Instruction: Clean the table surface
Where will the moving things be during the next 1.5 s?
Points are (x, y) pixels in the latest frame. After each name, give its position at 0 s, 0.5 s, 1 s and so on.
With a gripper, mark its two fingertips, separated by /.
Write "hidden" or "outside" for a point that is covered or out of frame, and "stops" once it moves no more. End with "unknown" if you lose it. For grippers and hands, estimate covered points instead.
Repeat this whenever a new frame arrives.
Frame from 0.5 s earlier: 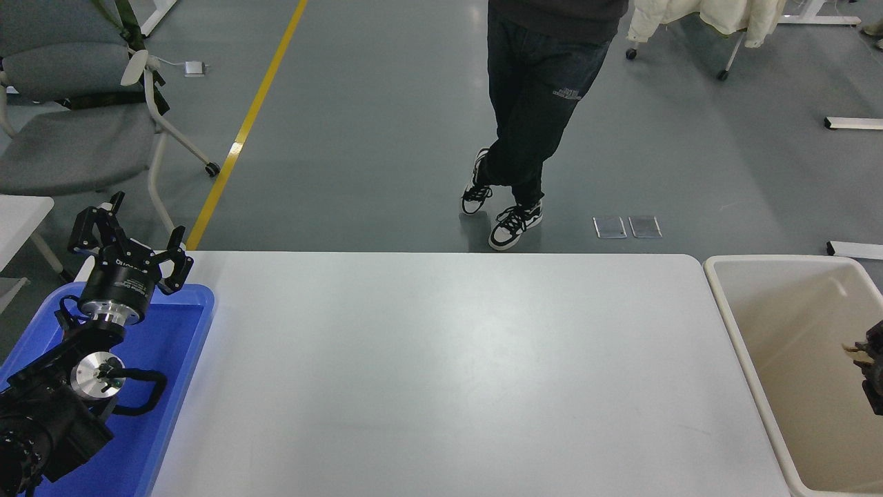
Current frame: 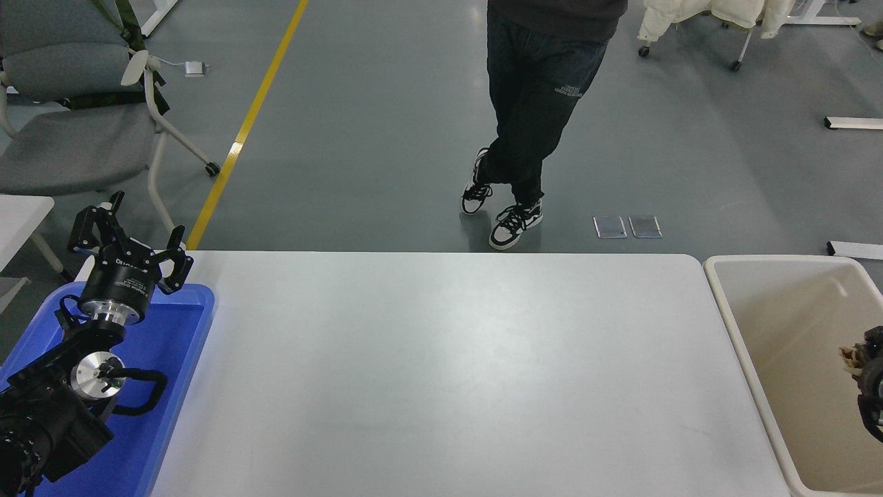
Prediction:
robot's right gripper: (872, 331)/(865, 385) (872, 331)/(866, 386) (835, 295)/(805, 343) (808, 196)/(756, 238)

